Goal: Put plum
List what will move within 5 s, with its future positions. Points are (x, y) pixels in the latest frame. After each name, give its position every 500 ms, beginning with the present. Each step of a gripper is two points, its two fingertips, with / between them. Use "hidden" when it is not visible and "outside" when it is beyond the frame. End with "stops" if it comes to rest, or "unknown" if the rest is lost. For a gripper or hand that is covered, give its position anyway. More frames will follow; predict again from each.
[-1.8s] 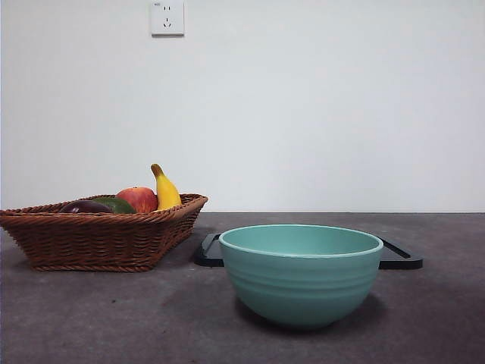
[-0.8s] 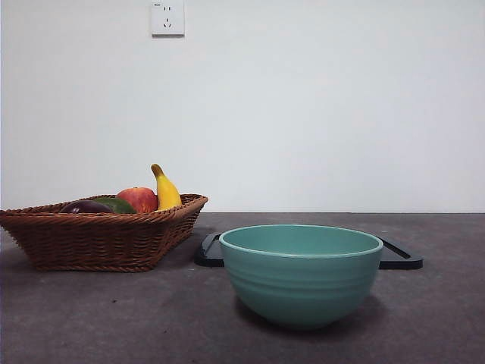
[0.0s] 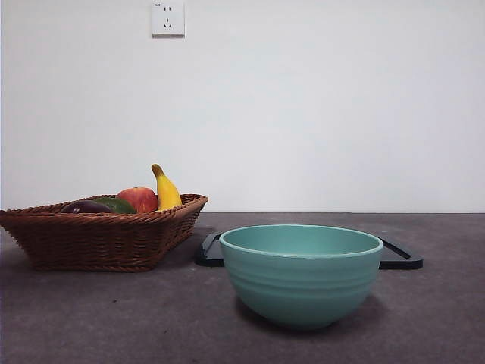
dark red plum: (86, 223) (86, 223) (86, 223) (86, 223) (86, 223) (104, 195) (220, 137) (288, 199) (298, 257) (300, 267) (300, 268)
left gripper: outside outside (24, 99)/(86, 71) (42, 159)/(103, 148) (56, 217)/(114, 215) (82, 196)/(131, 199) (194, 146)/(248, 127) (261, 204)/(318, 199) (274, 250)/(330, 257) (284, 220)/(338, 215) (210, 103)/(255, 75)

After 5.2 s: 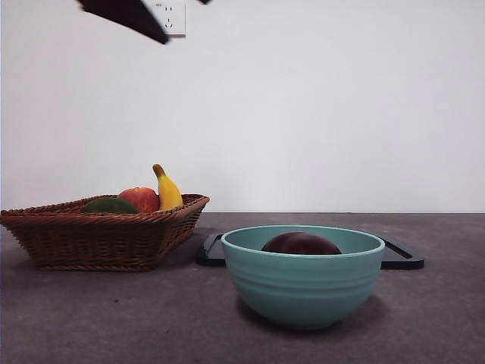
dark red plum: (300, 268) (300, 268) (300, 268) (300, 268) (300, 268) (300, 268) (300, 268) (301, 261) (291, 200) (295, 179) (291, 195)
teal ribbed bowl: (301, 275) (301, 275) (301, 275) (301, 275) (301, 275) (301, 275) (301, 275) (302, 269) (292, 206) (292, 185) (290, 202)
left gripper: (166, 42)/(206, 2) (96, 86)/(133, 15) (86, 92)/(122, 15) (86, 92)/(122, 15) (86, 92)/(122, 15) (86, 92)/(122, 15) (87, 91)/(124, 15) (90, 89)/(127, 14) stops
right gripper: outside outside outside (378, 106)/(429, 143) (340, 200)/(388, 216) (331, 244)/(365, 244) (340, 248)/(350, 244) (340, 244)/(349, 240) (331, 188)/(339, 185) (329, 171)/(335, 170) (323, 189)/(329, 188)

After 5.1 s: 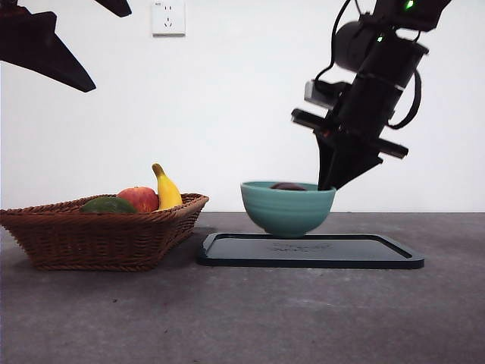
dark red plum: (289, 202) (295, 220) (297, 223) stops
teal ribbed bowl: (288, 209) (295, 226) (297, 229) stops
left gripper: (92, 89)/(127, 14) (92, 89)/(127, 14) (92, 89)/(127, 14) (92, 89)/(127, 14) (92, 89)/(128, 14) (92, 89)/(128, 14) (92, 89)/(128, 14) (92, 89)/(128, 14) (92, 89)/(128, 14) (131, 57)/(168, 5) (202, 78)/(239, 51)
right gripper: (321, 196)/(327, 195) (327, 213)/(333, 211) (324, 215)/(337, 215) (324, 194)/(343, 197) (346, 116)/(367, 123) (375, 40)/(397, 51) (413, 19)/(435, 42) (429, 15)/(448, 45) (428, 14)/(447, 45) (428, 14)/(447, 44) (439, 5)/(457, 26)

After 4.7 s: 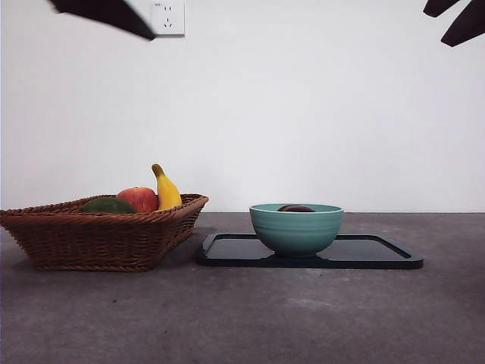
dark red plum: (296, 224) (296, 224) (296, 224) (296, 224) (296, 224) (294, 223) (294, 207) (253, 87) (154, 10) (116, 91) (101, 182)
left gripper: (153, 38)/(191, 0) (233, 104)/(268, 83) (265, 165)/(296, 158) (282, 208)/(312, 208) (286, 219)/(316, 220) (284, 225)/(315, 226) (284, 208)/(319, 214) (240, 86)/(274, 81) (139, 10)/(173, 9) (97, 89)/(140, 86) (84, 178)/(130, 177)
right gripper: (428, 14)/(446, 44) (446, 0)/(464, 15) outside outside outside outside outside outside outside outside outside

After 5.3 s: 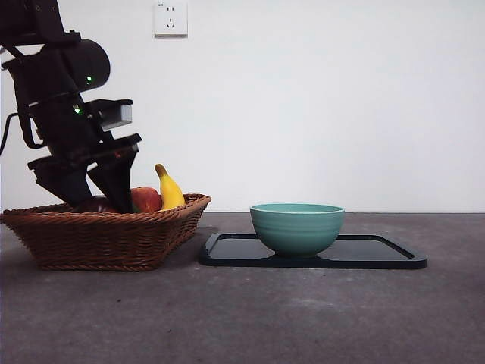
teal ribbed bowl: (296, 230) (296, 230) (296, 230) (296, 230) (296, 230) (296, 230) (296, 230) (296, 210) (314, 114) (332, 105) (318, 205)
left gripper: (86, 215)/(129, 218) (85, 194)/(134, 186) (99, 48)/(135, 11) (66, 4)/(99, 0) stops
right gripper: outside outside outside outside (381, 0)/(413, 21) (348, 132)/(382, 144) (327, 202)/(354, 209) (326, 201)/(332, 200) (350, 106)/(358, 107) (372, 95)/(382, 96) (355, 189)/(365, 187)

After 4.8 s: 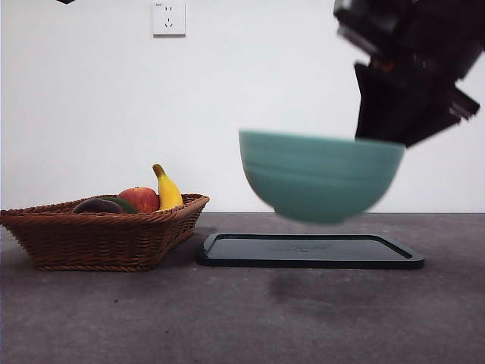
teal ribbed bowl: (321, 176) (314, 241) (310, 275) (309, 279) stops
right gripper: (359, 162)/(369, 161) (349, 223)/(360, 220) (337, 248)/(363, 247) (334, 173)/(369, 180) (364, 44)/(394, 54) (392, 0)/(420, 12) outside outside outside outside outside

